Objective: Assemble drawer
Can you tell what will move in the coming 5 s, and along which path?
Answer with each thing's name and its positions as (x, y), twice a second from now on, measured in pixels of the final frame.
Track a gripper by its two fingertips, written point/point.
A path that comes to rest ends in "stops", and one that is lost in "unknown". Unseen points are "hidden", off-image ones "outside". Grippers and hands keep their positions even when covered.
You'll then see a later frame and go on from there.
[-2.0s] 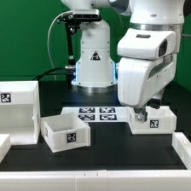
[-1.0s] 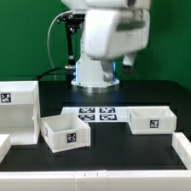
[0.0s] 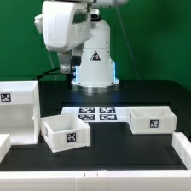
large white drawer cabinet: (17, 113) (17, 113) (17, 113) (17, 113) (17, 113) (17, 111) (17, 109) (22, 91) (48, 61) (68, 69) (88, 77)
gripper: (66, 71)/(74, 65) (66, 73)/(73, 66) (52, 79)/(54, 71) (26, 89)/(28, 79) (26, 107)/(28, 94) (27, 103)/(27, 98) (26, 101)/(26, 100) (11, 70)/(12, 70) (58, 44)/(59, 43) (63, 52)/(64, 52) (82, 61)/(83, 61)

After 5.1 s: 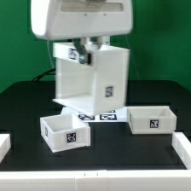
large white drawer cabinet: (92, 78) (139, 95) (147, 104) (155, 113) (157, 125) (162, 134) (164, 137) stops
gripper: (93, 64)/(94, 64) (113, 77)/(115, 77) (115, 83)/(117, 83) (126, 98)/(128, 98) (126, 108)/(128, 108) (135, 121)/(137, 121) (137, 124)/(139, 124) (134, 125)/(143, 125) (102, 91)/(139, 87) (83, 81)/(120, 77) (68, 93)/(104, 92)

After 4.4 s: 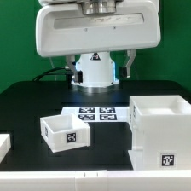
small white drawer with knob: (65, 132) (65, 132) (65, 132) (65, 132) (65, 132) (65, 132) (66, 133) (67, 135) (52, 131) (50, 132) (51, 135)
gripper: (82, 81)/(120, 77) (67, 90)/(104, 88) (75, 94)/(106, 94) (75, 108)/(93, 113) (75, 112)/(91, 119) (77, 134)/(92, 143) (81, 138)/(92, 144) (86, 140)/(87, 141) (73, 134)/(75, 134) (70, 134)/(72, 135) (72, 131)/(74, 131)

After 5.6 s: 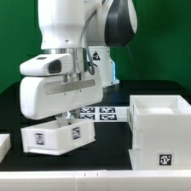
large white drawer cabinet: (163, 137) (163, 137) (163, 137) (162, 136) (162, 136) (162, 136) (162, 136) (162, 134) (162, 133) stops
small white drawer with knob: (58, 136) (79, 141) (97, 145) (110, 149) (109, 151) (104, 153) (106, 152) (113, 151) (119, 151) (121, 151) (123, 150)
gripper: (67, 132)/(68, 131) (66, 134)/(66, 134) (76, 137)/(76, 136) (97, 141)/(98, 140) (99, 143)/(99, 142) (94, 142)/(94, 141) (95, 139)/(95, 139) (104, 141)/(104, 140) (104, 142)/(104, 141) (104, 142)/(104, 141) (107, 142)/(107, 141)

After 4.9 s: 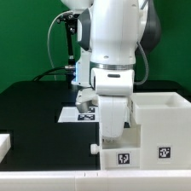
small white drawer with knob: (123, 150) (123, 152) (123, 152) (123, 152) (128, 152) (138, 151) (142, 151) (149, 151) (152, 151) (154, 151) (155, 151)
gripper: (107, 142)/(107, 141) (105, 138)/(105, 131) (83, 139)/(84, 125) (57, 151)/(61, 135) (81, 152)/(84, 136) (104, 149)/(106, 134) (104, 149)/(106, 134) (108, 148)/(111, 132) (123, 146)/(126, 130) (121, 146)/(124, 131) (113, 148)/(119, 132)

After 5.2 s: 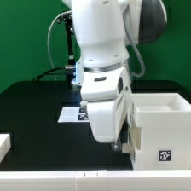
gripper: (118, 147)/(124, 131) (115, 147)/(123, 132) (108, 142)/(117, 127) (105, 141)/(115, 126) (101, 107)/(117, 99) (103, 108)/(121, 99) (133, 99)/(154, 93) (133, 99)/(156, 93) (151, 98)/(177, 94) (155, 101)/(180, 98) (158, 106)/(183, 104)

